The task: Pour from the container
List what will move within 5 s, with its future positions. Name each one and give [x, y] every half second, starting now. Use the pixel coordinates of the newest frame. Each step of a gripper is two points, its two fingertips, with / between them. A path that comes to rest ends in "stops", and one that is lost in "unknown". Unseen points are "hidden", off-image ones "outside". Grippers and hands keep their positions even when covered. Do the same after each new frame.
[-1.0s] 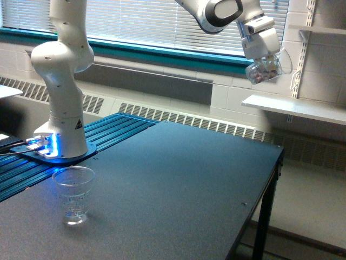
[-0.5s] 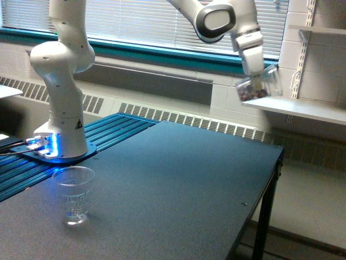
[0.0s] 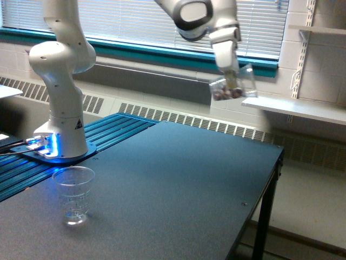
clear plastic cup: [234, 85] [195, 90] [156, 94] [120, 103] [92, 115] [75, 125] [74, 129] [80, 130] [81, 130] [79, 128] [77, 127]
red and white wrapped candies: [228, 94] [188, 96] [149, 99] [114, 105] [88, 116] [75, 124] [75, 128] [79, 129] [82, 128] [81, 125] [81, 124]
gripper: [232, 88]/[232, 88] [191, 92]/[192, 92] [152, 93]/[153, 94] [119, 102]/[121, 103] [88, 115]/[91, 116] [73, 122]/[76, 123] [75, 127]/[79, 128] [80, 127]/[83, 128] [81, 127]/[85, 128] [80, 125]/[84, 125] [80, 122]/[83, 123]

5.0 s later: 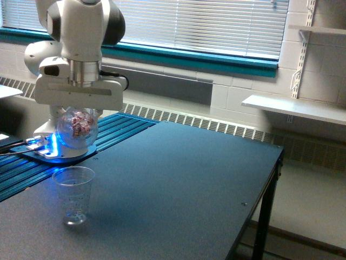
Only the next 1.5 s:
clear plastic cup: [77, 127] [73, 132] [75, 139] [79, 141]
red and white wrapped candies: [81, 124] [76, 138] [75, 175] [75, 214]
gripper: [80, 122]/[83, 123] [76, 126]/[79, 126] [78, 132]/[81, 132] [82, 135]/[85, 135]

